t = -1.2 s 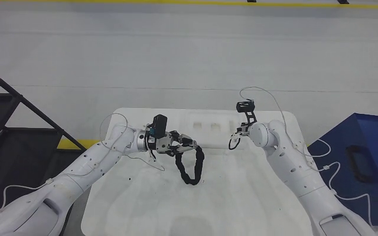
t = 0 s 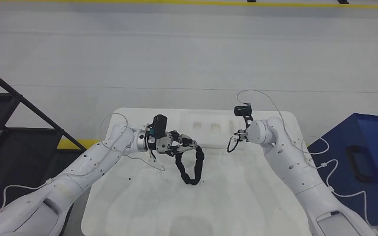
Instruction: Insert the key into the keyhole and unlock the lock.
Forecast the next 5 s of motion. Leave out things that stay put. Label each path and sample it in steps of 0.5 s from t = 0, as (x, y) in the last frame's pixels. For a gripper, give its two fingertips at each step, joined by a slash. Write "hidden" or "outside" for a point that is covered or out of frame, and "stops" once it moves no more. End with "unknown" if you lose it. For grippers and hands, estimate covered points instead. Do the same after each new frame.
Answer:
small key: hidden hidden hidden hidden hidden hidden hidden (236, 135) (236, 133) (236, 131) (229, 132)
robot's right gripper: (232, 137)/(245, 136) (231, 136)/(244, 137) (237, 136)/(238, 136) (237, 131)/(237, 131) (241, 127)/(241, 127) (241, 130)/(242, 130) (241, 132)/(241, 132) (236, 132)/(236, 132) (235, 129)/(235, 129) (236, 125)/(237, 125) (230, 129)/(230, 129)

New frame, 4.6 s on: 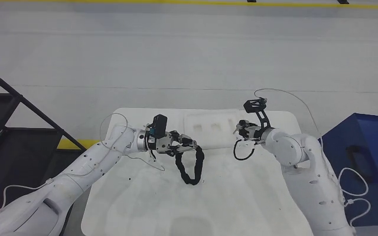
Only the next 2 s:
black chain lock: (190, 163) (191, 164) (199, 168) (200, 168) (209, 160)
small key: (236, 130) (227, 133) (223, 135) (223, 134) (220, 143)
robot's left gripper: (194, 145)/(194, 146) (195, 145)/(195, 147) (206, 154)/(206, 155) (206, 153)/(206, 154) (214, 145)/(214, 146)
robot's right gripper: (236, 126)/(236, 126) (227, 129)/(227, 129) (223, 131)/(223, 131) (223, 131)/(224, 131) (220, 138)/(220, 138)

